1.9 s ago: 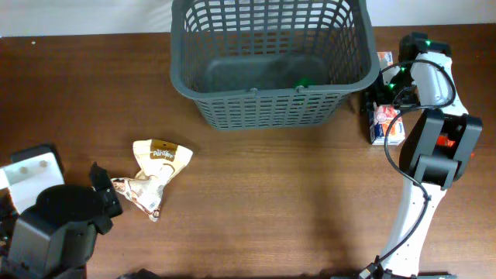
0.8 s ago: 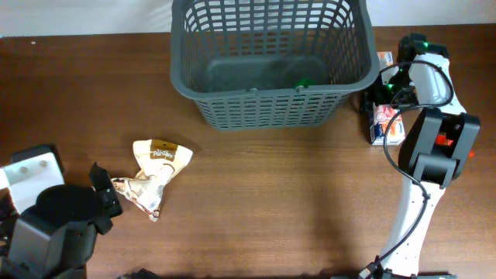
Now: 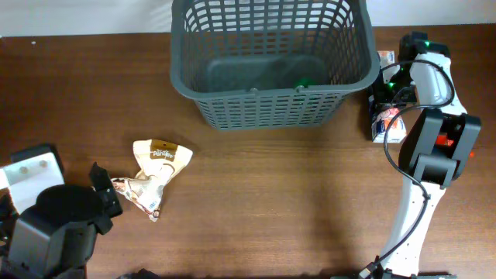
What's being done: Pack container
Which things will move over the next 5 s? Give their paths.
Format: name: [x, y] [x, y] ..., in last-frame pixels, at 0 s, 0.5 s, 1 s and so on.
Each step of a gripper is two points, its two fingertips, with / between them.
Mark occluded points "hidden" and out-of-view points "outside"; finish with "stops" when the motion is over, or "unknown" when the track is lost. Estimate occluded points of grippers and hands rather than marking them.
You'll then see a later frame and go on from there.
blue multicolour tissue pack: [387, 97] [425, 50] [440, 4] [358, 12] [318, 26] [307, 35] [297, 42] [290, 44] [273, 57] [264, 69] [264, 74]
robot's right gripper: [376, 109]/[380, 109] [413, 53]/[418, 54] outside [342, 1]/outside [314, 32]/[316, 26] [307, 48]/[308, 43] [298, 61]/[299, 56] [294, 68]/[297, 52] [291, 77]/[297, 42] [288, 62]/[296, 25] outside

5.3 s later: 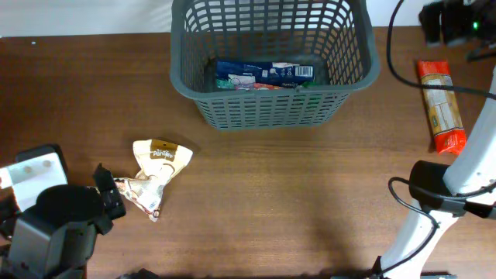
robot's right gripper: [419, 21]/[473, 3] [462, 25]/outside [431, 86]/[471, 87] [436, 92]/[477, 91] [435, 102]/[474, 103] [428, 111]/[465, 112] [431, 113]/[468, 116] [432, 115]/[468, 118] [427, 120]/[462, 124] stops

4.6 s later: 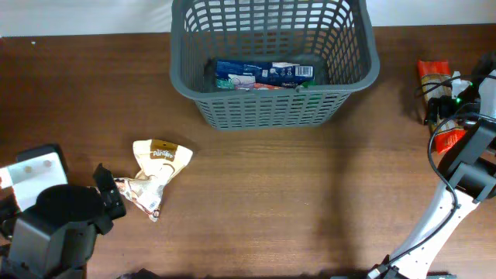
spaghetti packet with orange ends: [443, 108] [442, 107] [442, 107] [441, 107] [439, 97] [422, 76] [385, 39] [347, 2] [367, 2] [323, 7] [287, 12]
robot's right gripper: [427, 123]/[462, 127] [427, 122]/[462, 126] [426, 123]/[460, 127] [434, 124]/[449, 126] [441, 123]/[444, 123] [416, 72]/[418, 74] outside outside outside [317, 8]/[320, 5] [307, 17]/[309, 14]

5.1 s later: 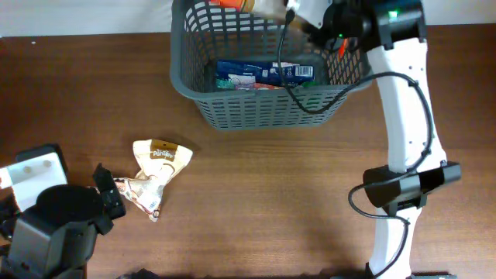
spaghetti packet with orange ends: [281, 13] [278, 33] [277, 50] [278, 64] [278, 72] stops
robot's left gripper: [32, 191]/[100, 170] [32, 191]/[100, 170] [32, 191]/[100, 170] [32, 191]/[100, 170] [32, 191]/[100, 170] [40, 191]/[107, 171] [65, 191]/[128, 176] [58, 188]/[124, 178] [102, 152]/[158, 143] [80, 123]/[129, 124] [78, 130]/[123, 131]
robot's right gripper: [304, 25]/[305, 22] [300, 45]/[301, 43] [298, 60]/[299, 57] [289, 75]/[300, 39] [288, 40]/[308, 2] outside outside outside stops

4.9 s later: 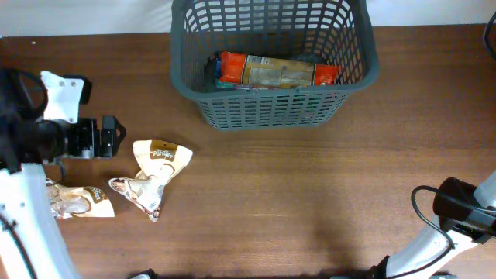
cream and brown snack pouch: [153, 176] [153, 176] [153, 176] [153, 176] [153, 176] [153, 176] [153, 176] [153, 175] [155, 176] [156, 167] [154, 142]
robot's left gripper: [76, 130]/[123, 132] [93, 136]/[135, 138] [127, 162]/[164, 166] [118, 151]/[156, 157] [131, 168]/[167, 179] [136, 170]/[171, 182] [140, 164]/[173, 175] [141, 159]/[175, 170] [145, 170]/[178, 181] [155, 172]/[169, 177] [160, 156]/[160, 156]

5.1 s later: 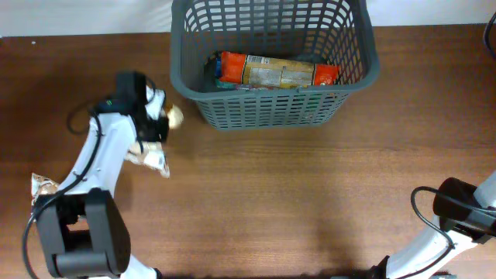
cream and brown snack pouch: [153, 136] [126, 49] [191, 24] [238, 29] [262, 59] [257, 77] [236, 87] stops
robot's left gripper: [156, 135]/[156, 135] [110, 36]/[110, 36] outside outside [268, 37]/[270, 38] [258, 39]/[279, 52] outside/[244, 11] [67, 59]/[123, 45] [21, 138]/[72, 98] [50, 269]/[51, 213] [40, 246]/[33, 198]

